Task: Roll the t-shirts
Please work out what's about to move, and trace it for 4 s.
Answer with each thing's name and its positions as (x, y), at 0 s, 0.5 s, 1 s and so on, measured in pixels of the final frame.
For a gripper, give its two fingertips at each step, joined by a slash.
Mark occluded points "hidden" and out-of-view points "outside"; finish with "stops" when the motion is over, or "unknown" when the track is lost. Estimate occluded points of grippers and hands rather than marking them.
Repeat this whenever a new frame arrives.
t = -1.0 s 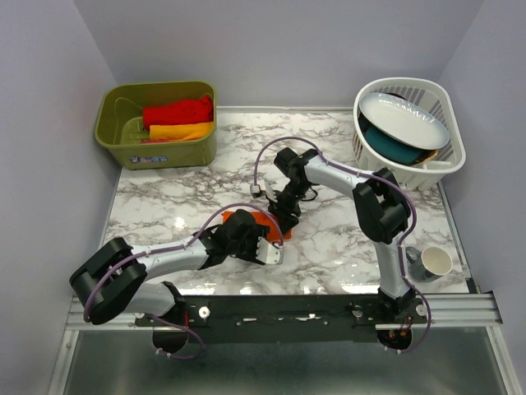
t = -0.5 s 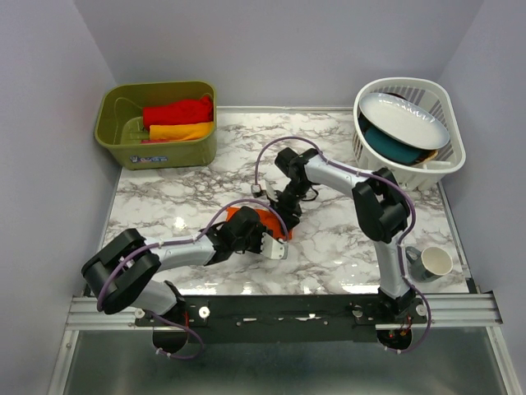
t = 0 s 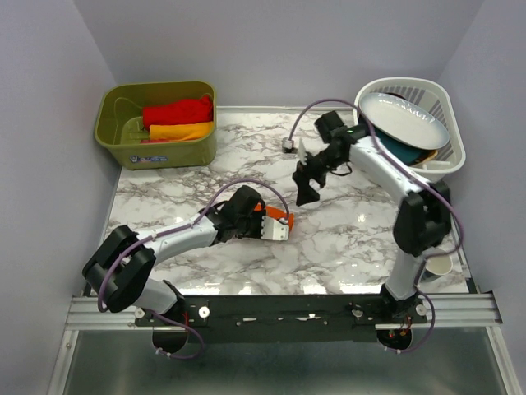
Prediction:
rolled orange t-shirt: (261, 217) (230, 163) (150, 84) (127, 87) (122, 111) (128, 120) (129, 124) (129, 124) hidden
robot's left gripper: (259, 225)/(259, 225) (238, 170)/(238, 170) (183, 94)/(183, 94) (120, 90)/(120, 90) (125, 106)/(125, 106) (127, 121)/(127, 121) (125, 127)/(125, 127) (130, 134)/(134, 135) (109, 96)/(135, 104)
robot's right gripper: (295, 205)/(298, 186) (314, 209)/(322, 186) (312, 199)/(324, 178) (311, 188)/(324, 171) (320, 192)/(334, 178) (325, 187)/(339, 173) (329, 193)/(342, 178) (330, 192)/(344, 178) (328, 187)/(342, 172)

